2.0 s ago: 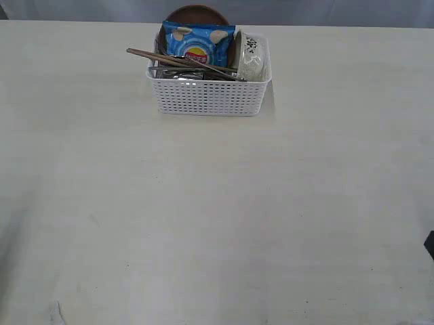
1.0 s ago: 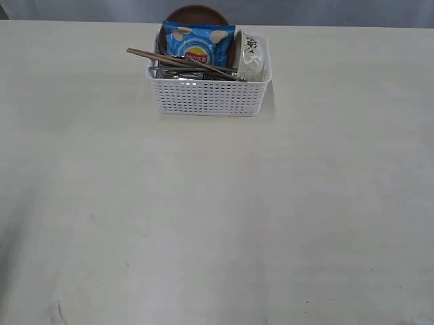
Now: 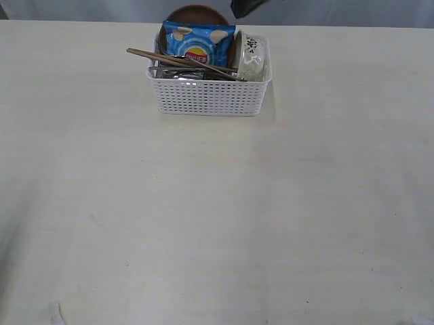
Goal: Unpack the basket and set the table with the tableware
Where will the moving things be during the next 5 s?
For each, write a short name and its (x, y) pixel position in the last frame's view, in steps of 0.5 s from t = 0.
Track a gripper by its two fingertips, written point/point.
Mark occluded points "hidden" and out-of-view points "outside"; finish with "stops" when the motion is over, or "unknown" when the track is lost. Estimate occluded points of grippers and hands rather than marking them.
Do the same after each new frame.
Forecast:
silver fork: (202, 64) (202, 64) (202, 64) (202, 64) (203, 51) (196, 25) (152, 45) (111, 117) (124, 137) (134, 151) (138, 155)
robot's right gripper: (236, 13)/(236, 13) (187, 38)/(208, 31) (186, 66)/(205, 55) (186, 63)/(205, 51) (197, 65)/(197, 64) (192, 20)/(193, 19) (118, 46)/(120, 46) (115, 117)/(116, 117) (135, 143)/(136, 143) (140, 150)/(141, 150) (139, 153)/(141, 153)

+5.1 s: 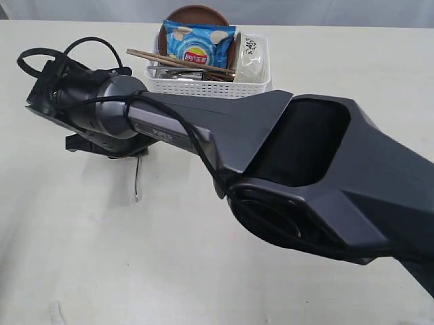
silver fork: (138, 156) (142, 156) (142, 156) (139, 155) (135, 155) (132, 154) (132, 154) (132, 154) (132, 154) (132, 154) (127, 156)
robot's right gripper: (136, 154)/(145, 152) (110, 143)/(140, 139) (141, 123)/(142, 122) (168, 116)/(168, 116) (125, 116)/(125, 116) (136, 136)/(136, 136) (106, 135)/(106, 135) (68, 95)/(68, 95) (93, 123)/(93, 123) (142, 164)/(142, 164) (130, 191)/(155, 180)

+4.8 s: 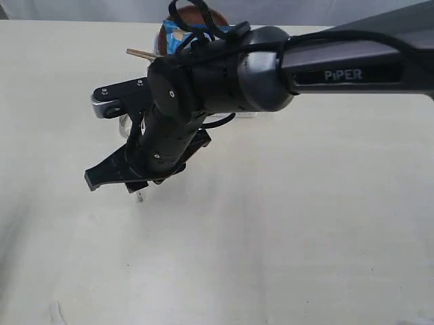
silver fork: (132, 154) (120, 159) (113, 162) hidden (137, 149) (123, 152) (123, 158) (122, 160) (112, 160) (111, 160) (115, 158)
robot's right gripper: (129, 186)/(154, 176) (122, 202)/(146, 191) (140, 196)/(141, 195) (168, 154)/(168, 153) (164, 180)/(165, 180) (131, 198)/(150, 171) (160, 141)/(160, 141) (156, 178)/(156, 178) (93, 196)/(93, 196) (79, 139)/(79, 139) (98, 151)/(98, 151)

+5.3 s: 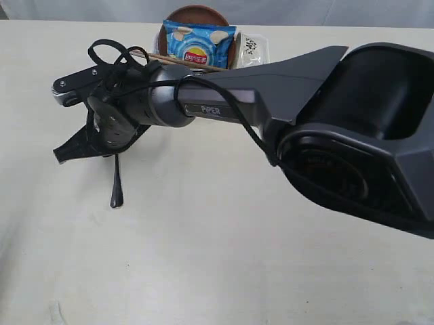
silver table knife: hidden hidden (191, 70) (191, 70) (191, 70) (191, 70) (192, 71) (196, 56) (221, 45) (273, 81) (325, 116)
wooden chopstick: (181, 61) (181, 61) (181, 61) (181, 61) (181, 61) (181, 61) (182, 61) (187, 47) (214, 37) (268, 70) (322, 103)
robot's right gripper: (110, 147)/(110, 147) (100, 109)/(100, 109) (177, 44)/(177, 44) (168, 55)/(188, 36) (167, 70)/(184, 49) (162, 78)/(176, 55) (160, 72)/(171, 54) (160, 40)/(162, 36) outside outside (302, 63)/(306, 60)

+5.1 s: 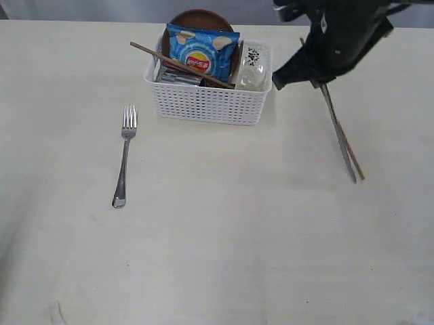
silver table knife: (335, 123) (336, 179) (317, 163) (306, 153) stops
wooden chopstick: (332, 110) (332, 166) (322, 150) (317, 141) stops
robot's right gripper: (316, 81)/(320, 79) (316, 137)/(320, 137) (294, 123)/(315, 121) (300, 112)/(332, 111) (281, 129)/(311, 127) (289, 140)/(303, 139) (291, 115)/(299, 114) (300, 115)/(300, 115) (303, 119)/(303, 119) (311, 117)/(311, 117) (309, 121)/(309, 121)

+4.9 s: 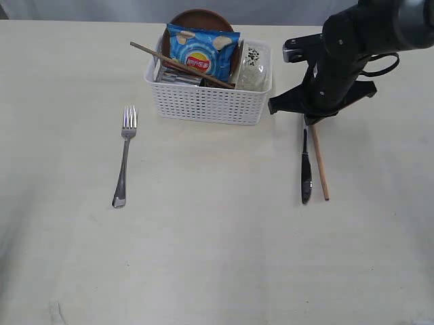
silver table knife: (305, 152) (304, 153) (302, 154) (304, 155) (303, 162) (295, 165) (292, 163) stops
wooden chopstick: (317, 141) (317, 141) (317, 142) (318, 144) (321, 147) (326, 140) (326, 129) (325, 123) stops
robot's right gripper: (309, 121)/(309, 121) (309, 122)/(309, 122) (307, 132)/(307, 132) (291, 126)/(291, 126) (279, 141)/(279, 141) (266, 166)/(266, 166) (265, 193)/(265, 193) (285, 168)/(285, 168) (277, 154)/(304, 155) (283, 170)/(300, 172) (286, 175)/(300, 176)

